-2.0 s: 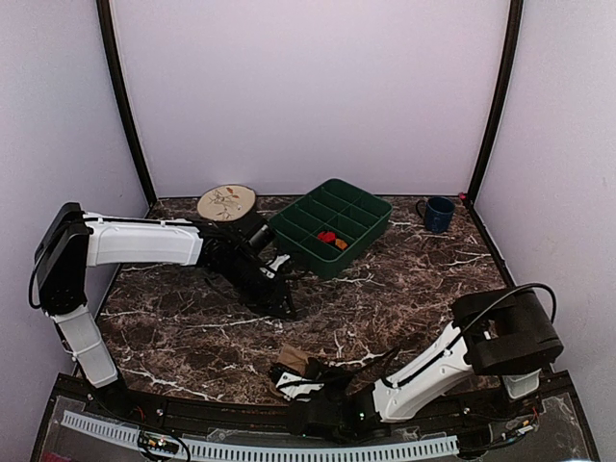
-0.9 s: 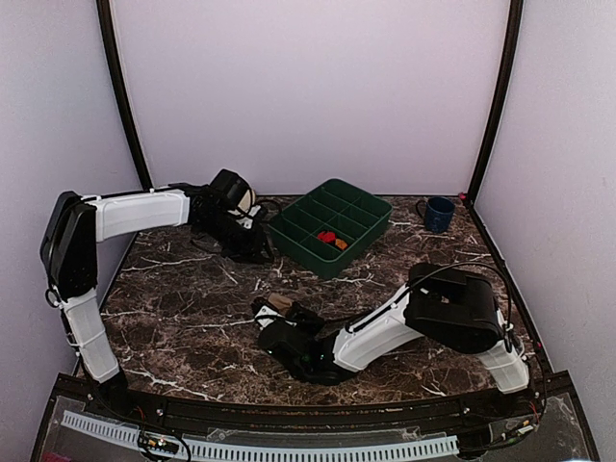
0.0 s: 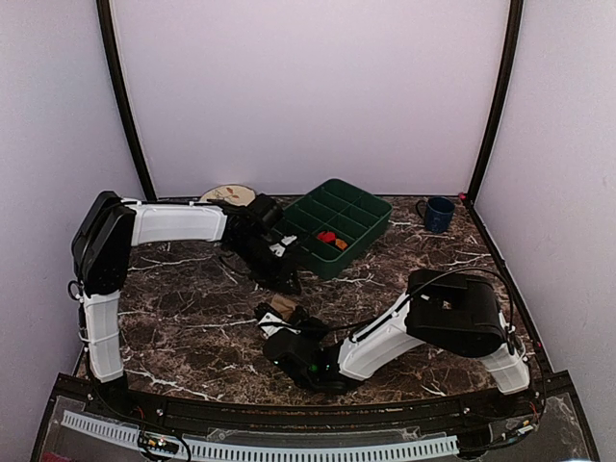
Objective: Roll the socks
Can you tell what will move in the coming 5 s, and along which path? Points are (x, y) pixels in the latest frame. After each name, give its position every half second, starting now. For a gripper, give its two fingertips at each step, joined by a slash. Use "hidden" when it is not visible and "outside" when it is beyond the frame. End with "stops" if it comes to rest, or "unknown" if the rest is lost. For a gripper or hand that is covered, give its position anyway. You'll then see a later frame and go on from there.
brown sock: (281, 313) (281, 315) (283, 318) (287, 323) (290, 323) stops
robot's left gripper: (291, 292)/(299, 292) (287, 306)/(295, 307) (287, 309)/(296, 310) (273, 313)/(282, 312) (276, 320)/(287, 317) (281, 321)/(292, 316) (285, 328)/(293, 325) (291, 327)/(292, 326) (288, 310)/(289, 310) (286, 308)/(287, 308) (287, 305)/(288, 305)
robot's right gripper: (297, 313)/(298, 312) (298, 315)/(298, 314) (298, 318)/(299, 317) (304, 318)/(304, 317) (306, 319)/(306, 318) (306, 319)/(307, 318) (306, 319)/(307, 318) (307, 319)/(308, 318) (310, 319)/(311, 318) (313, 326)/(325, 310) (325, 328)/(340, 311)

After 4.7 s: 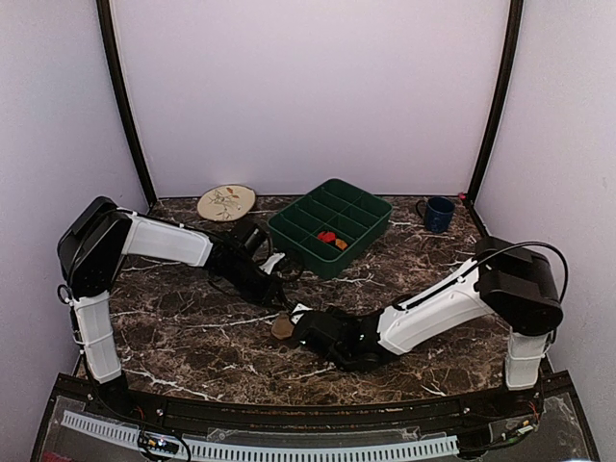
brown sock: (293, 322) (294, 320) (295, 317) (295, 314) (296, 315) (296, 314) (296, 314) (295, 316) (295, 321) (293, 326) (281, 332)
robot's left gripper: (286, 307)/(287, 307) (287, 305)/(288, 306) (287, 306)/(288, 306) (289, 300)/(290, 301) (290, 302)/(291, 302) (292, 299)/(293, 300) (287, 297)/(295, 303) (284, 295)/(295, 300) (282, 295)/(294, 296) (284, 299)/(296, 300) (268, 312)/(280, 313)
robot's right gripper: (317, 329)/(329, 311) (327, 311)/(345, 296) (323, 291)/(341, 286) (313, 304)/(327, 303) (308, 305)/(321, 306) (311, 307)/(316, 308) (316, 307)/(317, 306) (309, 315)/(310, 314) (310, 321)/(311, 319) (307, 331)/(307, 329) (297, 335)/(298, 334)

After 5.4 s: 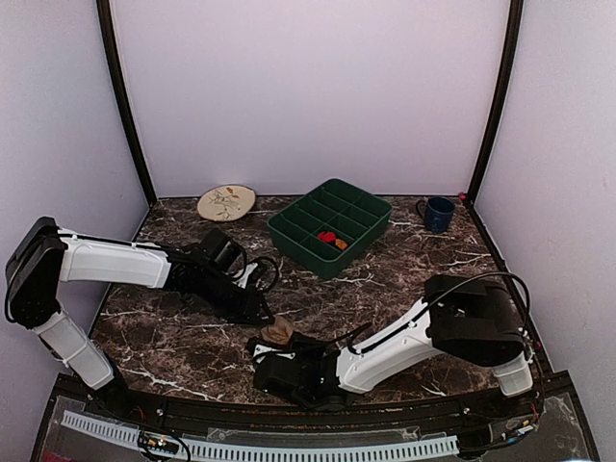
robot's left gripper: (262, 322)/(274, 321) (264, 330)/(275, 329) (268, 334)/(271, 334) (272, 335)/(273, 335) stops
robot's right gripper: (295, 337)/(296, 335) (288, 339)/(288, 337) (284, 341)/(284, 339) (291, 344)/(293, 337) (300, 352)/(309, 332) (313, 362)/(326, 340) (305, 331)/(325, 317) (297, 323)/(318, 321) (290, 333)/(309, 336) (283, 332)/(299, 337) (287, 336)/(292, 339)

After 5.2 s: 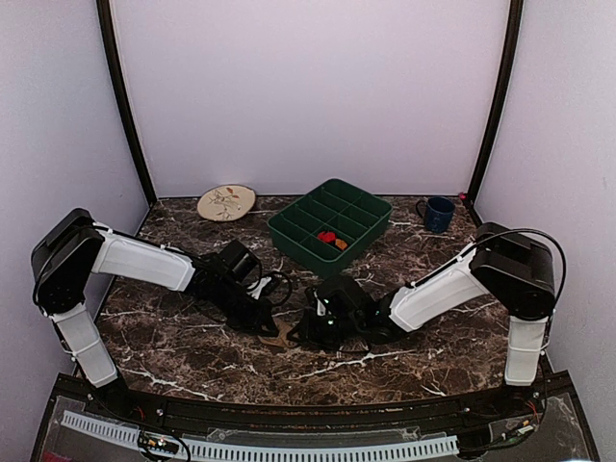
robot's left gripper: (275, 334)/(276, 334) (266, 327)/(271, 326) (259, 316)/(265, 316) (254, 312)/(260, 311) (259, 316)/(265, 314) (257, 321)/(264, 320) (275, 323)/(282, 323) (273, 331)/(282, 332) (267, 332)/(276, 337) (275, 315)/(280, 325) (279, 324)/(280, 335)
robot's right gripper: (289, 337)/(291, 338) (289, 333)/(291, 333) (285, 334)/(287, 333) (284, 346)/(286, 344) (285, 354)/(286, 352) (291, 354)/(292, 351) stops

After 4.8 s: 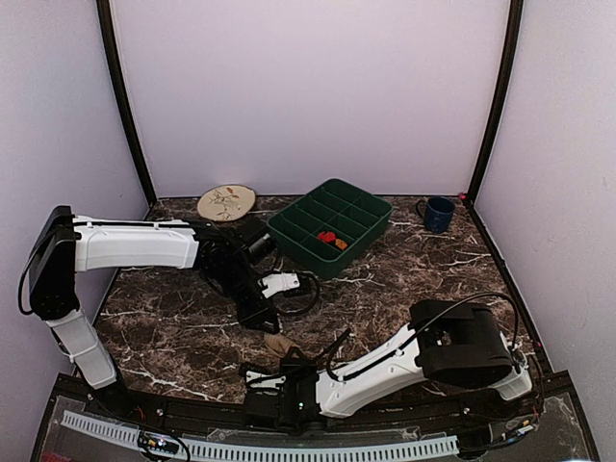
brown sock: (282, 346) (284, 347) (285, 348) (286, 350) (287, 351) (287, 353) (287, 354) (288, 354) stops
robot's left gripper: (274, 321)/(277, 332) (282, 332)/(282, 343) (285, 331)/(284, 344) (289, 340)/(286, 352) (290, 344)/(288, 355) (290, 354)/(289, 357) (292, 357)/(291, 360) (293, 355)/(293, 358) (295, 353)/(295, 357) (296, 351)/(297, 354) (297, 348)/(297, 352)
robot's right gripper: (293, 354)/(293, 351) (294, 354)/(294, 351) (296, 354)/(296, 351) (296, 354)/(297, 351) (298, 354)/(298, 351) (300, 354)/(301, 352) (304, 355)/(304, 352) (306, 356)/(311, 341) (322, 357)/(330, 340) (344, 360)/(354, 343) (351, 359)/(365, 343)

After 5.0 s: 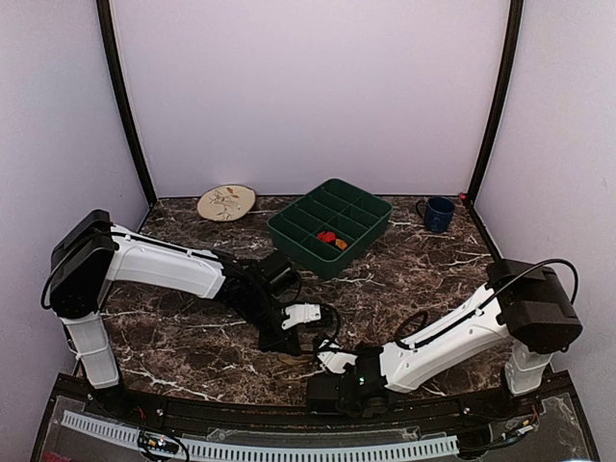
brown sock: (293, 354) (295, 343) (287, 318) (277, 264) (287, 207) (299, 225) (300, 232) (305, 227) (304, 233) (309, 262) (303, 276)
green divided tray: (330, 226) (330, 226) (330, 226) (330, 226) (330, 226) (330, 226) (330, 226) (330, 227) (327, 234) (328, 258) (327, 269)
robot's left gripper: (297, 348)/(297, 352) (293, 339)/(294, 342) (280, 324)/(281, 328) (269, 267)/(271, 270) (276, 209)/(279, 212) (296, 204)/(297, 208) (300, 216)/(300, 219) (296, 222)/(297, 225) (294, 237)/(294, 240) (299, 269)/(299, 272) (299, 280)/(299, 283)
robot's right gripper: (351, 360)/(364, 344) (355, 350)/(372, 337) (366, 339)/(385, 329) (375, 314)/(395, 309) (374, 288)/(394, 284) (367, 264)/(386, 261) (367, 265)/(386, 262) (371, 260)/(390, 258) (371, 258)/(390, 256) (382, 252)/(402, 250) (387, 250)/(406, 249)

